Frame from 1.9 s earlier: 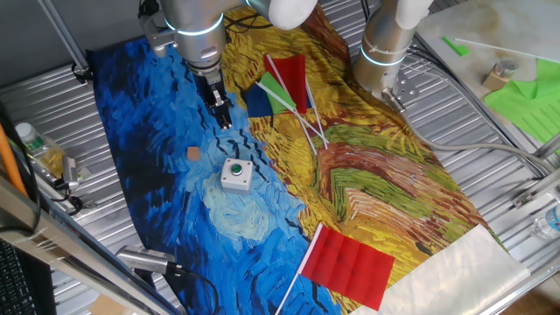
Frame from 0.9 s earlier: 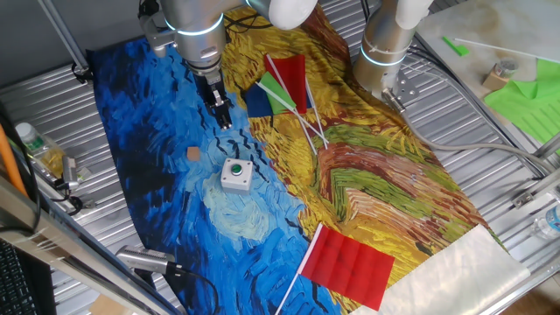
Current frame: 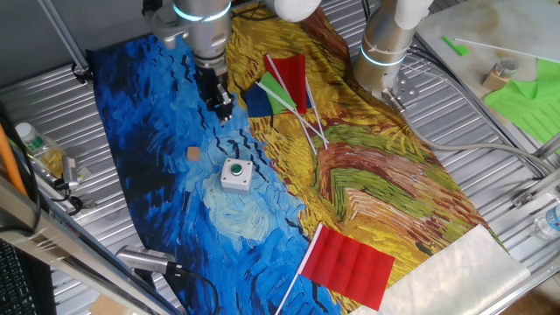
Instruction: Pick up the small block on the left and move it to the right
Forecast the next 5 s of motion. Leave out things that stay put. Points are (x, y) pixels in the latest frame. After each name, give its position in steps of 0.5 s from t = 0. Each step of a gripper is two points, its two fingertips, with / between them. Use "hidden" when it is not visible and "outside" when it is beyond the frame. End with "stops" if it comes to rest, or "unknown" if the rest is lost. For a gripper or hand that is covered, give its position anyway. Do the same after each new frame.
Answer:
gripper: (224, 125)/(210, 111) (217, 120)/(216, 120) (217, 119)/(217, 119) (213, 115)/(213, 115) (205, 101)/(205, 101) (208, 105)/(208, 105) stops

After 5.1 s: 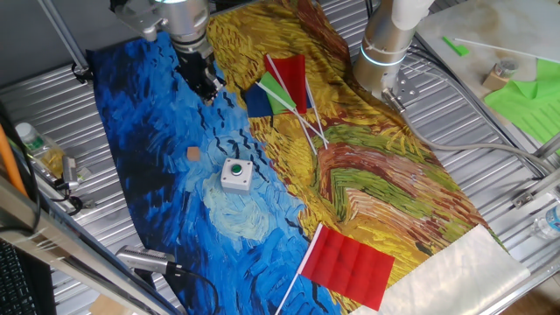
gripper: (207, 105)/(207, 105) (207, 105)/(207, 105) (209, 103)/(209, 103) (212, 101)/(212, 101) (201, 114)/(201, 114) (184, 128)/(184, 128) (182, 131)/(182, 131) (184, 133)/(182, 131) (189, 140)/(179, 133) (194, 150)/(175, 135) (195, 156)/(176, 141)

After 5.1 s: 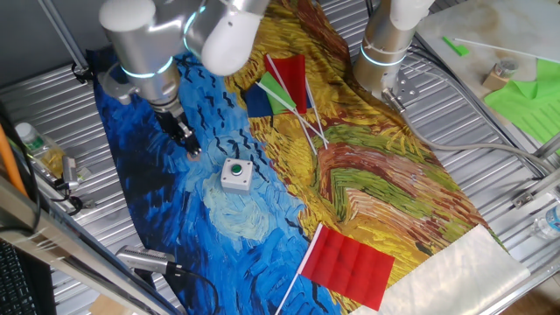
gripper: (196, 158)/(177, 143) (204, 161)/(185, 146) (207, 161)/(187, 147) (208, 160)/(187, 149) (206, 160)/(189, 152) (206, 160)/(190, 152) (202, 159)/(194, 155) (201, 158)/(193, 153) (199, 150)/(192, 145) stops

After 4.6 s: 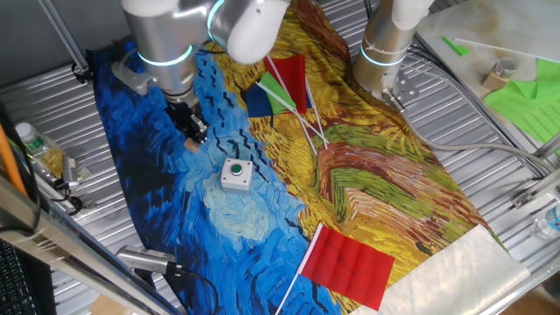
small tan wooden block: (192, 144) (195, 154) (199, 164) (200, 170) (200, 170) (199, 170) (199, 170) (199, 170) (199, 170) (199, 170) (209, 183)
gripper: (199, 147)/(191, 142) (201, 152)/(194, 146) (204, 165)/(199, 158) (204, 171)/(200, 163) (204, 170)/(200, 163) (204, 171)/(199, 163) (205, 169)/(198, 162) (206, 169)/(197, 163) (206, 169)/(197, 163) (206, 169)/(197, 163) (211, 175)/(203, 169)

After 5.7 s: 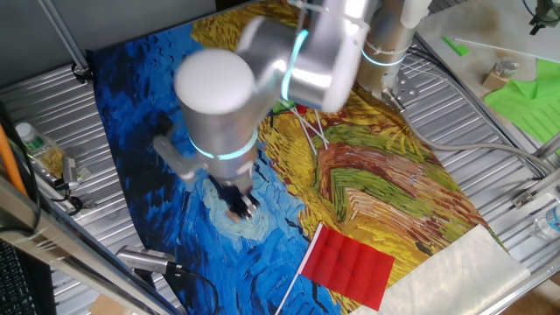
small tan wooden block: (234, 214) (235, 216) (239, 220) (242, 222) (245, 225) stops
gripper: (241, 214)/(233, 205) (243, 215)/(236, 207) (247, 219)/(239, 211) (251, 224)/(244, 216) stops

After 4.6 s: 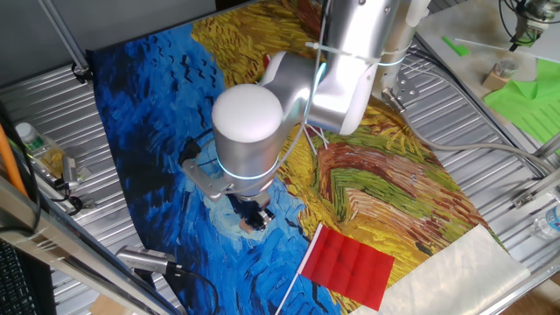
green flag with white stick: (532, 66) (532, 66) (532, 66) (532, 66) (532, 66) (532, 66) (533, 65) (533, 64) (537, 58) (539, 55) (541, 53)
gripper: (254, 225)/(246, 218) (254, 227)/(246, 219) (254, 226)/(246, 218) (252, 228)/(244, 221) (249, 232)/(242, 224) (249, 235)/(241, 228) (249, 236)/(241, 229) (250, 236)/(242, 229) (250, 236)/(243, 229) (250, 236)/(243, 229) (254, 239)/(238, 225)

